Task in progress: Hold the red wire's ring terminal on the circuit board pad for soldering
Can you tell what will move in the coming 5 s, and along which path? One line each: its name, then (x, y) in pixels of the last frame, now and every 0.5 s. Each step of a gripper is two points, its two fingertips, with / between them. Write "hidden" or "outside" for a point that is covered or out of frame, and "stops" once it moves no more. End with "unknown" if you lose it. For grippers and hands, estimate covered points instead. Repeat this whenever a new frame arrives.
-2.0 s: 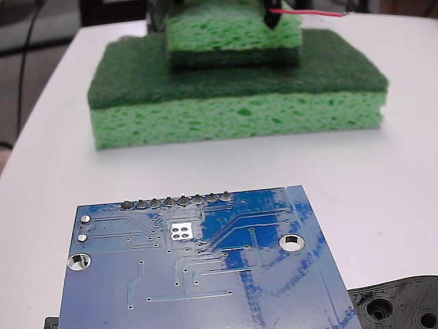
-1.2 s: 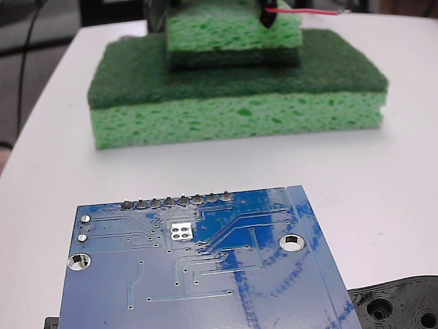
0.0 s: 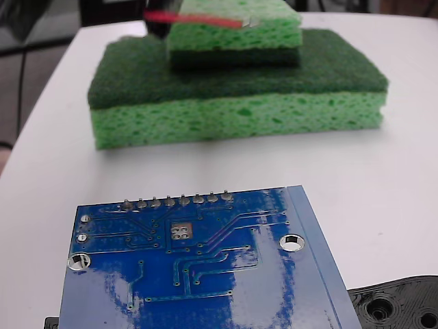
red wire with ring terminal: (198, 19) (146, 71) (153, 94) (160, 118) (166, 141) (165, 152) (163, 163) (162, 174) (166, 182) stops
black robot gripper: (18, 36)/(157, 34) (0, 60)/(109, 63) (15, 65)/(121, 78) (30, 70)/(132, 93) (45, 75)/(144, 108) (51, 76)/(145, 116) (57, 77)/(147, 123) (62, 78)/(148, 131) (66, 79)/(150, 138) (66, 80)/(151, 140) (68, 80)/(153, 141)

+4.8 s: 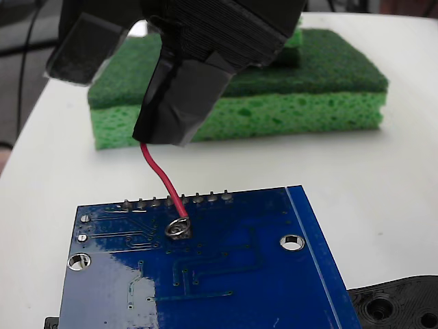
red wire with ring terminal: (167, 184) (168, 186) (166, 186) (167, 177) (167, 168) (168, 161) hidden hidden hidden (305, 12) (310, 13)
metal soldering iron: hidden (309, 183) (305, 207) hidden hidden hidden hidden hidden hidden hidden hidden
black robot gripper: (68, 80)/(153, 141) (67, 81)/(153, 142) (68, 82)/(154, 144) (68, 76)/(154, 135) (68, 70)/(153, 125) (68, 64)/(153, 118) outside outside outside (155, 29)/(268, 27) (158, 29)/(273, 28)

